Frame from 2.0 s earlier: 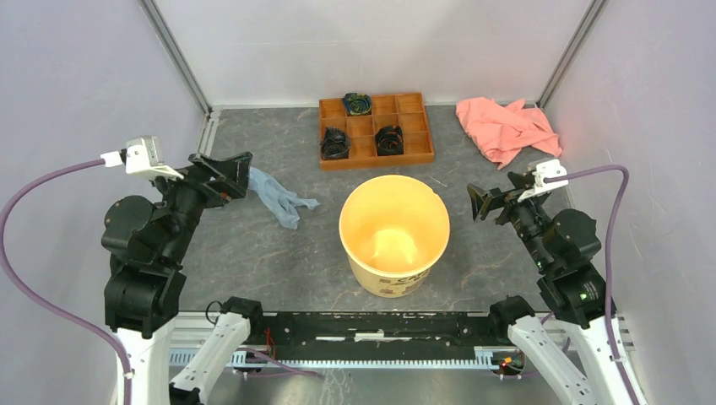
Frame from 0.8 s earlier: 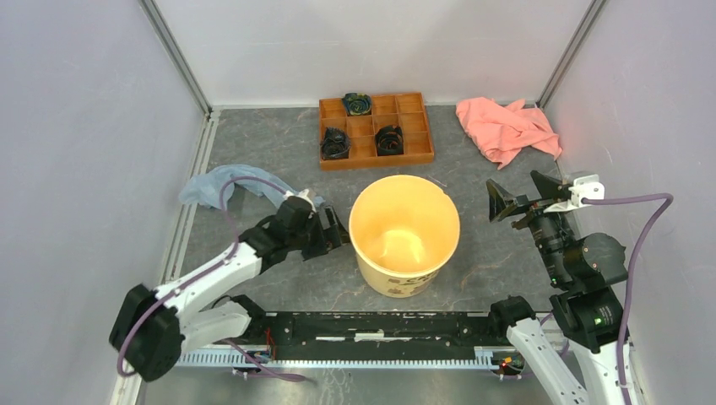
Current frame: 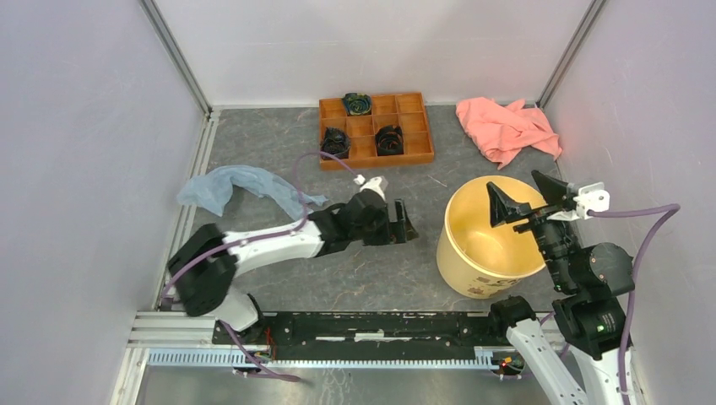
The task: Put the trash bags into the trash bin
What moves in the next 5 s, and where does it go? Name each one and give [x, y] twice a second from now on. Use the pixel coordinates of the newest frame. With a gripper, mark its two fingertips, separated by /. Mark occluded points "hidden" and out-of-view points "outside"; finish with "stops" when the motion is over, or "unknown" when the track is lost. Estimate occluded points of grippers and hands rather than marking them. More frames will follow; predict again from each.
light blue plastic trash bag: [242, 190] [242, 190] [241, 190] [239, 191] [265, 206] [260, 211] [272, 202] [326, 128] [317, 145] [317, 174] [317, 192]
robot's left gripper: [389, 237]/[416, 234] [299, 218]/[329, 210] [286, 219]/[310, 209] [298, 214]/[298, 214] [316, 225]/[316, 225] [306, 221]/[306, 221] [289, 197]/[289, 197] [268, 167]/[268, 167] [283, 168]/[283, 168] [286, 239]/[286, 239] [271, 243]/[299, 232]
robot's right gripper: [489, 180]/[531, 168] [426, 189]/[449, 165] [352, 216]/[371, 187] [365, 213]/[389, 188] [353, 231]/[373, 204] [334, 246]/[352, 228] [342, 210]/[342, 210] [392, 147]/[392, 147] [349, 188]/[349, 188] [364, 238]/[364, 238] [361, 217]/[361, 217]

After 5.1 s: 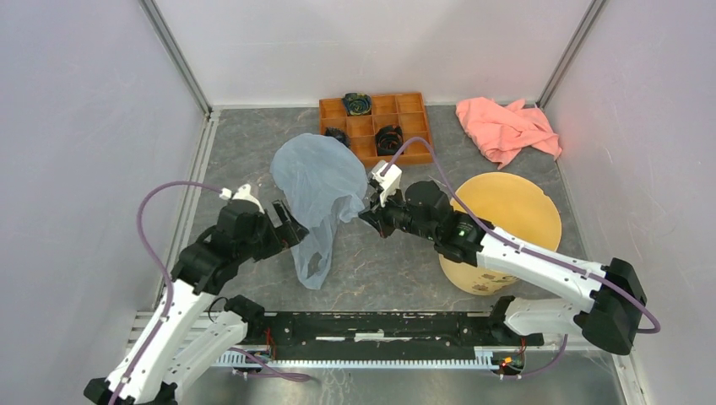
light blue plastic trash bag: [317, 195] [315, 195] [302, 175] [311, 187] [314, 195] [308, 193] [301, 137] [292, 83] [278, 130] [291, 138] [307, 156]
robot's left gripper: [279, 244]/[306, 232] [305, 258]/[317, 249] [286, 210]/[286, 210] [301, 233]/[301, 233] [302, 238]/[302, 238] [300, 237]/[300, 237] [288, 104]/[288, 104] [281, 175]/[281, 175] [256, 109]/[256, 109] [287, 212]/[287, 212] [224, 123]/[224, 123]
robot's right gripper: [360, 214]/[360, 214] [358, 209]/[358, 209] [362, 230]/[364, 229] [373, 258]/[393, 233] [361, 248]/[382, 223] [368, 240]/[370, 237] [340, 93]/[340, 93] [352, 197]/[352, 197] [320, 116]/[320, 116] [343, 217]/[343, 217] [330, 103]/[330, 103]

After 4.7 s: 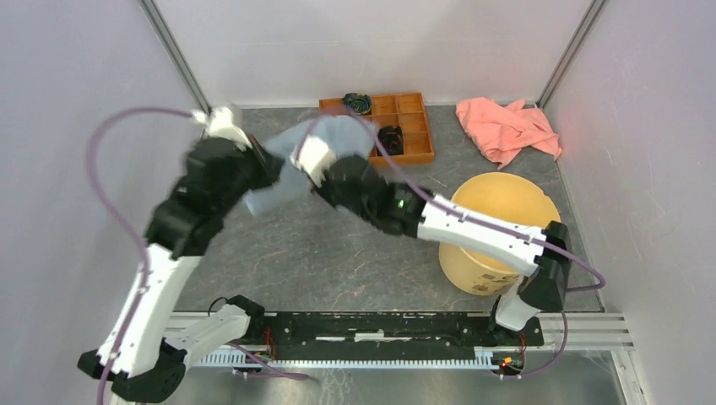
light blue plastic trash bag: [307, 158] [307, 155] [297, 161] [284, 206] [295, 205] [325, 183] [324, 187] [293, 195] [249, 223] [222, 234] [231, 225]
yellow trash bin: [499, 233] [499, 233] [499, 233] [499, 233] [499, 233] [499, 233] [499, 233] [499, 233] [499, 233] [499, 233] [460, 211]
robot's left gripper: [282, 161]/[282, 161] [273, 189]/[273, 189] [259, 191]/[259, 191] [258, 214]/[272, 212] [236, 229]/[270, 222] [279, 252]/[306, 249] [296, 245]/[317, 238] [248, 201]/[248, 201] [246, 195]/[246, 195] stops
robot's right gripper: [320, 177]/[320, 177] [335, 191]/[335, 191] [341, 177]/[341, 177] [341, 195]/[341, 195] [325, 157]/[325, 157] [333, 133]/[333, 133] [331, 134]/[331, 134] [338, 160]/[349, 151] [377, 212]/[397, 188] [440, 213]/[468, 197] [427, 223]/[429, 221]

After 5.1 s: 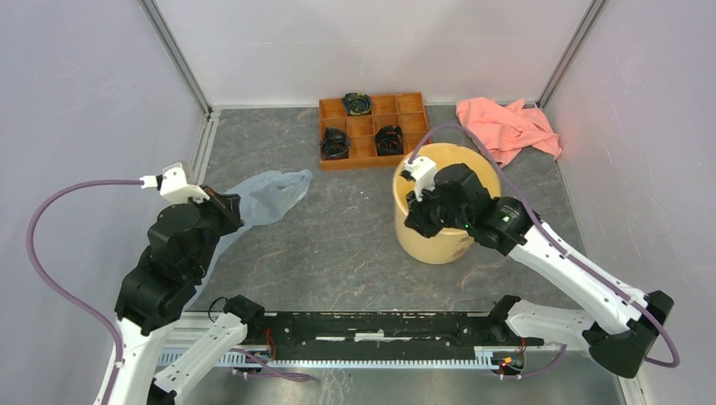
light blue plastic trash bag: [234, 225] [236, 226] [235, 229] [230, 213] [214, 185] [222, 173] [289, 128] [326, 130] [297, 153] [348, 167] [373, 166]
yellow trash bin: [445, 202] [371, 223] [356, 229] stops
robot's left gripper: [237, 195]/[237, 195] [228, 189]/[228, 189] [223, 177]/[223, 177] [206, 145]/[206, 145] [183, 116]/[183, 116] [226, 100]/[226, 100] [267, 71]/[267, 71] [299, 66]/[299, 66] [287, 40]/[287, 40] [414, 71]/[414, 71] [388, 112]/[392, 111]
robot's right gripper: [405, 223]/[407, 221] [348, 261]/[349, 259] [337, 271]/[345, 250] [335, 187]/[361, 162] [285, 144]/[305, 133] [281, 118]/[281, 118] [363, 101]/[363, 101] [353, 150]/[353, 150] [368, 192]/[368, 192] [409, 175]/[409, 175] [411, 170]/[411, 170]

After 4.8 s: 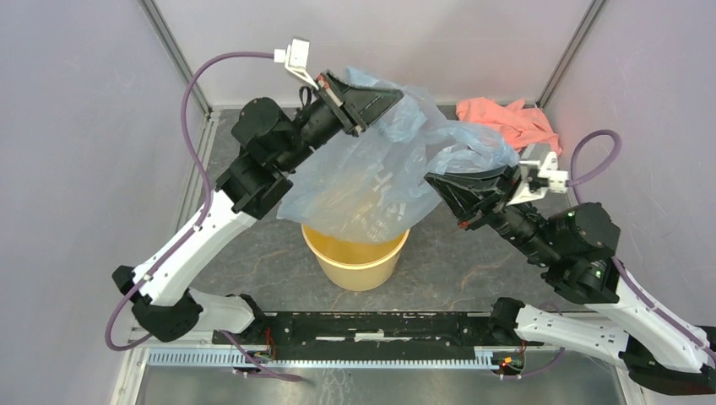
light blue plastic trash bag: [376, 163] [366, 171] [365, 175] [388, 171] [377, 177] [366, 179] [371, 175] [373, 171] [378, 170] [389, 166] [380, 170]
yellow trash bin: [356, 229] [356, 229] [356, 229] [356, 229] [344, 237] [341, 236] [341, 236] [343, 235] [344, 235] [348, 229] [347, 228]
robot's left gripper: [400, 91]/[400, 91] [328, 145]/[351, 149] [267, 203]/[295, 201] [331, 199]/[337, 199] [326, 213]/[340, 213] [301, 190]/[321, 196] [330, 212]/[343, 213] [345, 219]/[354, 219] [356, 199]/[365, 198] [365, 187]/[374, 187] [334, 197]/[361, 199]
robot's right gripper: [424, 172]/[424, 172] [407, 169]/[407, 169] [398, 165]/[398, 165] [399, 167]/[399, 167] [383, 182]/[383, 182] [364, 206]/[364, 206] [388, 185]/[388, 185] [370, 206]/[370, 206] [373, 200]/[373, 200] [381, 193]/[381, 193] [379, 194]/[379, 194]

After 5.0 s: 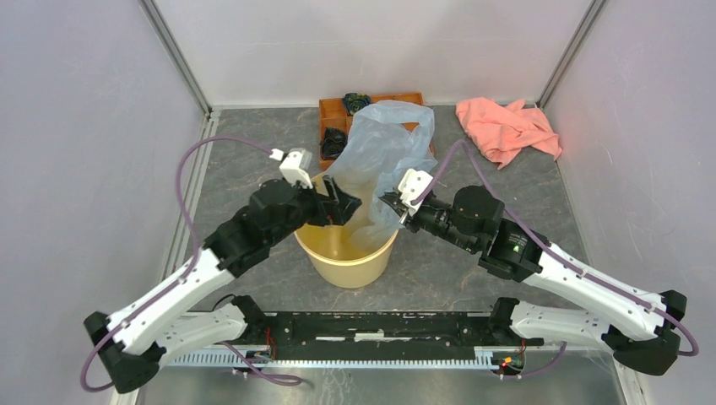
light blue plastic trash bag: [379, 170] [365, 173] [357, 182] [352, 188] [351, 189] [349, 195] [347, 192] stops
robot's left gripper: [332, 198]/[359, 200] [335, 143]/[352, 148] [358, 120]/[389, 130] [351, 117]/[387, 123] [340, 123]/[340, 123] [289, 161]/[289, 161] [299, 182]/[299, 182] [284, 214]/[284, 214] [276, 218]/[290, 212] [348, 151]/[369, 137] [319, 143]/[333, 121]
robot's right gripper: [379, 195]/[379, 195] [362, 221]/[362, 221] [361, 221]/[361, 221] [362, 220]/[362, 220] [373, 214]/[373, 214] [397, 217]/[413, 198] [388, 191]/[417, 156] [400, 156]/[400, 156] [409, 165]/[409, 165] [406, 162]/[406, 162] [380, 168]/[404, 149]

